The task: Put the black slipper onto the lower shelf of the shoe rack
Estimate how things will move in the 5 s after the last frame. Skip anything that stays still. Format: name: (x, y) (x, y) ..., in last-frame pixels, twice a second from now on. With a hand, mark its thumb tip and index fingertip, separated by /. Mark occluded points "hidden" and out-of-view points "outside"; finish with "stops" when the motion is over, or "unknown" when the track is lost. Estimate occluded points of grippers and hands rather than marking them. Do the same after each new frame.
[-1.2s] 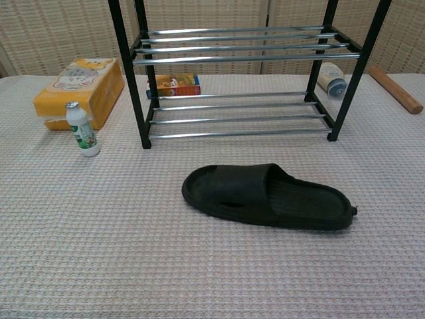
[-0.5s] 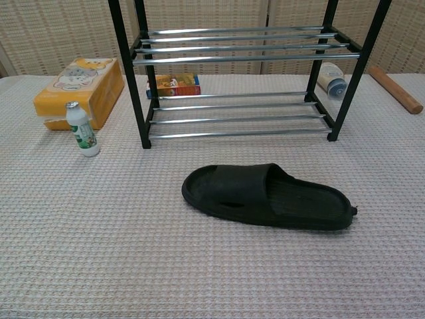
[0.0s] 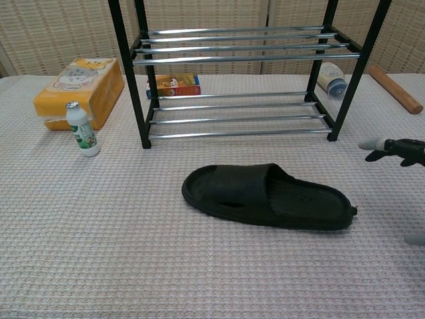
black slipper: (267, 197) (267, 197) (267, 197) (266, 178) (286, 133) (276, 121) (253, 118) (239, 119) (236, 121) (228, 122) (212, 123)
five-fingered robot hand: (405, 239)/(359, 145) (331, 235)/(297, 154) (307, 233)/(277, 158) (301, 210)/(279, 149) (317, 165)/(304, 110) (297, 147)/(292, 100) (269, 141)/(270, 95) (257, 143)/(259, 92) (262, 152)/(259, 95) (256, 162)/(250, 102) (235, 163)/(227, 97)

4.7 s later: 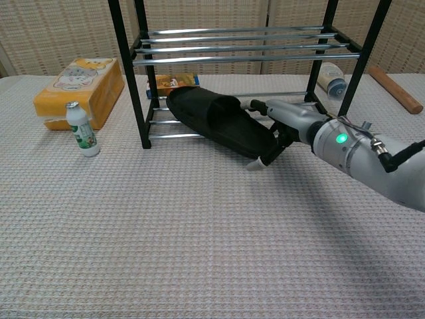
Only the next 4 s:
black slipper: (221, 122) (206, 123) (206, 123) (206, 123) (200, 120) (196, 115) stops
five-fingered robot hand: (247, 167)/(240, 106) (227, 161)/(218, 92) (250, 157)/(232, 87) (236, 158)/(217, 93) (215, 158)/(197, 94) (205, 153)/(190, 90) (234, 154)/(213, 86) (317, 163)/(285, 85) outside

